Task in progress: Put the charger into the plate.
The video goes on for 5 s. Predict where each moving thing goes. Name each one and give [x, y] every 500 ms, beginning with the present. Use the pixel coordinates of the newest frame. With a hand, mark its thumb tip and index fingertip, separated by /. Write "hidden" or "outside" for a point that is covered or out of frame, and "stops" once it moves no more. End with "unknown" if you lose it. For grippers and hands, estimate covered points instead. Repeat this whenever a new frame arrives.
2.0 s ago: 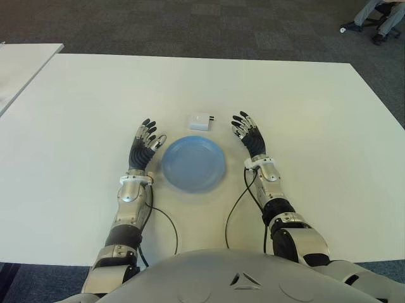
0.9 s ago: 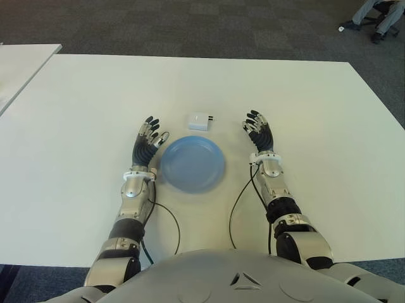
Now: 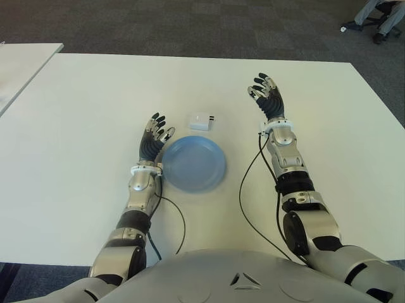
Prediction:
left robot hand: [173, 129]/[158, 114] [178, 127]/[163, 112] [179, 126]/[163, 112] [179, 127]/[164, 112] [179, 128]/[163, 114] [180, 131]/[164, 116] [181, 134]/[165, 119] [182, 137]/[166, 121] stops
right robot hand: [249, 88]/[259, 74] [227, 73]/[238, 54] [211, 88]/[219, 67] [206, 103]/[210, 83] [203, 112]/[206, 93] [201, 118]/[204, 100] [200, 126]/[201, 106] [204, 133]/[200, 109] [211, 136]/[200, 112] [212, 136]/[199, 116] [214, 136]/[199, 118]

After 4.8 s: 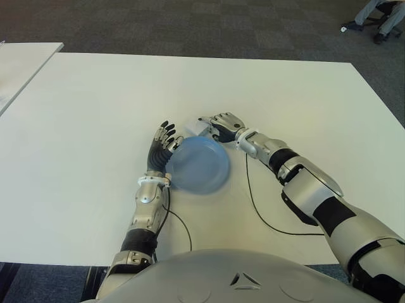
white charger: [199, 126] [198, 126] [198, 126] [200, 126] [201, 126] [204, 124] [206, 123] [212, 120] [212, 120] [209, 121] [209, 121]
right robot hand: [213, 136]/[199, 119] [214, 136]/[201, 118] [215, 136]/[201, 118] [222, 136]/[205, 119] [230, 136]/[208, 121] [234, 134]/[211, 118] [236, 134]/[212, 117] [239, 133]/[220, 121] [241, 133]/[224, 124] [245, 134]/[225, 126] [250, 135]/[230, 127]

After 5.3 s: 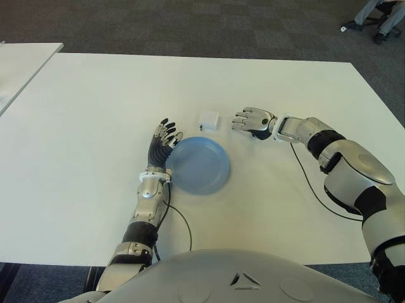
right robot hand: [252, 135]/[232, 128] [247, 136]/[227, 124] [242, 137]/[221, 121] [238, 139]/[218, 120] [234, 140]/[215, 120] [230, 141]/[212, 120] [227, 140]/[210, 121] [224, 141]/[208, 122] [222, 141]/[205, 122] [220, 143]/[203, 123] [224, 147]/[205, 125]

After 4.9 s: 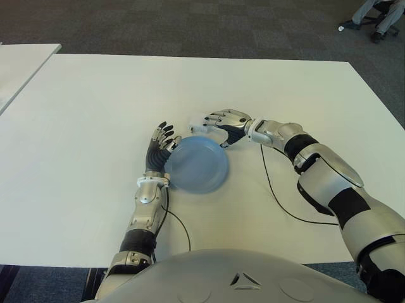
white charger: [200, 123] [207, 126] [216, 129] [224, 132] [233, 136] [242, 141] [251, 147] [255, 151] stops
right robot hand: [221, 146]/[203, 124] [232, 150]/[212, 129] [242, 153]/[221, 132] [252, 156]/[231, 136] [262, 160]/[240, 139] [274, 166]/[250, 144] [285, 172]/[260, 150] [284, 171]/[262, 146] [263, 149]/[256, 115] [254, 140]/[258, 102] [248, 134]/[256, 99]

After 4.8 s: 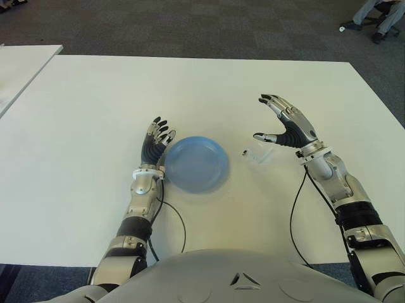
right robot hand: [254, 136]/[259, 100] [240, 131]/[251, 98] [233, 130]/[248, 101] [238, 136]/[254, 112] [240, 136]/[257, 114] [244, 141]/[260, 119] [248, 144]/[264, 124] [252, 147]/[267, 129] [255, 147]/[268, 130] stops

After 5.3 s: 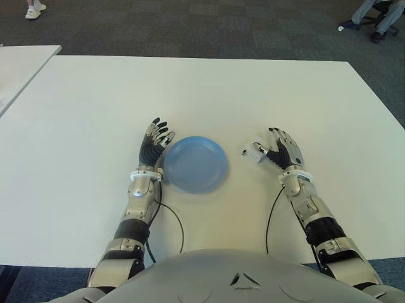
right robot hand: [254, 143]/[269, 129] [251, 145]/[265, 129] [247, 146]/[261, 129] [246, 148]/[258, 131] [245, 149]/[257, 132] [245, 150]/[257, 134] [244, 152]/[257, 135] [244, 152]/[256, 136] [244, 152]/[256, 136] [244, 152]/[259, 134] [244, 153]/[262, 131]

